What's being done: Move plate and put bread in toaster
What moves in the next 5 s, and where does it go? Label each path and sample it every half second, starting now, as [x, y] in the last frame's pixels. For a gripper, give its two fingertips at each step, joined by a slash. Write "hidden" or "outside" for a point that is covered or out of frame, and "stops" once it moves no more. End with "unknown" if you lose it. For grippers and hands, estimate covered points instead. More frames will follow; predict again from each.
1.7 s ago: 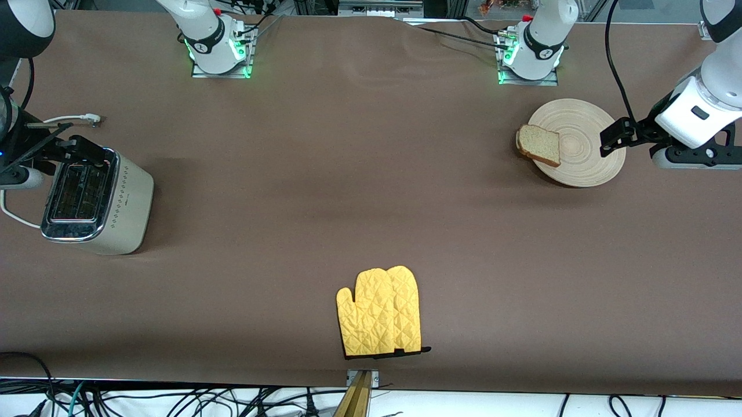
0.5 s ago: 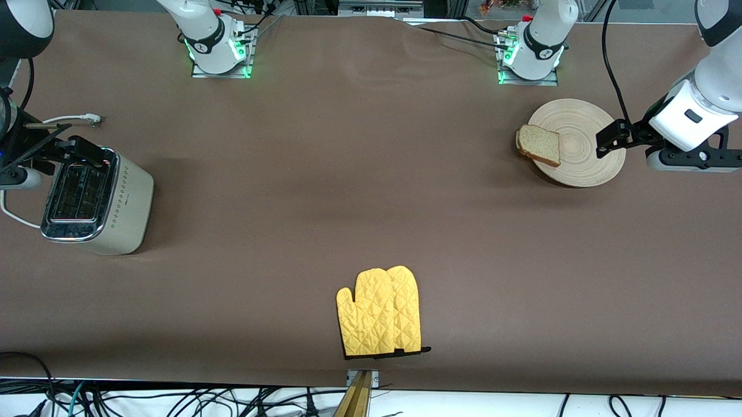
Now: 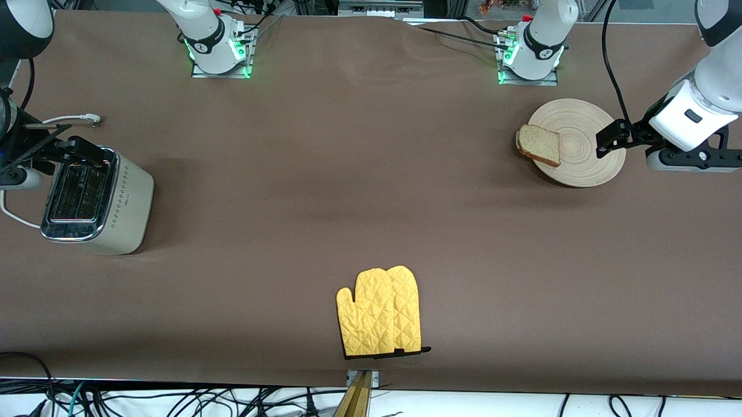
robot's left gripper: [600, 153]/[645, 155] [600, 153]/[645, 155] [601, 154]/[646, 155] [602, 153]/[647, 154] [603, 153]/[647, 154] [603, 153]/[647, 154] [622, 160]/[663, 158] [656, 172]/[681, 171] [649, 154]/[659, 162] [635, 148]/[635, 158] [613, 146]/[611, 150]

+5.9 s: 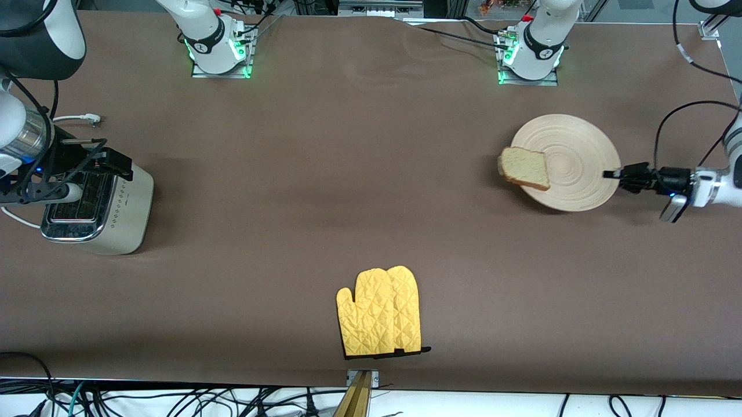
round wooden plate: [566, 162] [486, 189] [435, 208] [415, 215] [407, 217] stops
slice of bread: [524, 168] [448, 194] [398, 216] [379, 224] [372, 227] stops
robot's left gripper: [603, 174]/[603, 175] [515, 207]/[514, 208] [471, 218]/[472, 219] [447, 224]/[448, 226] [460, 222]/[464, 233] [535, 214]/[550, 234] [570, 184]/[610, 197] [590, 172]/[638, 175] [599, 171]/[648, 171] stops
robot's right gripper: [83, 179]/[128, 177] [102, 184]/[144, 180] [125, 187]/[164, 183] [191, 195]/[218, 196] [254, 204]/[284, 204] [300, 218]/[327, 219] [315, 225]/[342, 225] [329, 231]/[354, 231] [336, 235]/[360, 236] [352, 237]/[359, 237] [363, 232]/[366, 232]

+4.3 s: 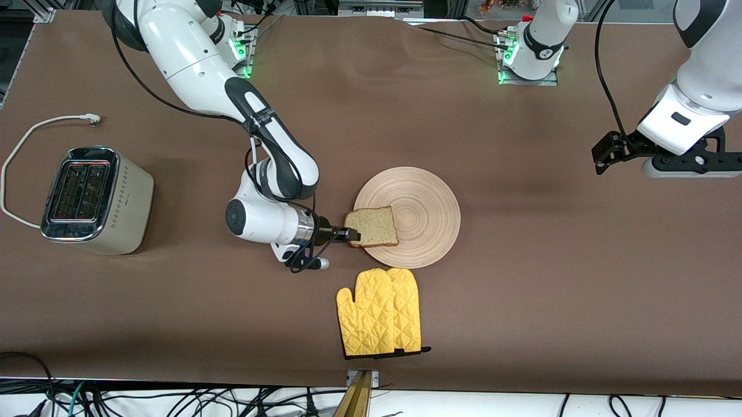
slice of bread: [372, 227] [377, 226] [363, 218] [275, 201] [176, 182] [77, 164] [68, 175] [77, 191] [83, 192] stops
robot's right gripper: [346, 237]/[359, 237] [360, 233]/[363, 233] [355, 226]/[357, 226] [240, 210]/[243, 210] [108, 189]/[111, 189] [36, 169]/[40, 170] [40, 184]/[44, 185] [44, 198]/[48, 198] [64, 209]/[71, 210] [38, 210]/[77, 214] [49, 207]/[94, 207]

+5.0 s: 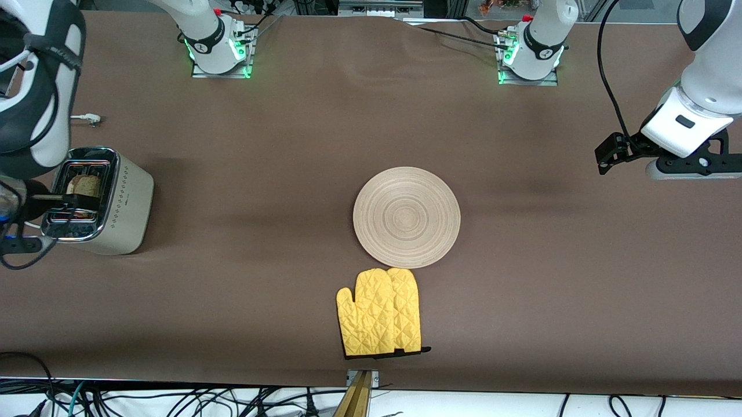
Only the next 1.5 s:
robot's right gripper: [51, 207]/[96, 207] [84, 210]/[127, 206] [81, 200]/[127, 189] [60, 180]/[106, 170]

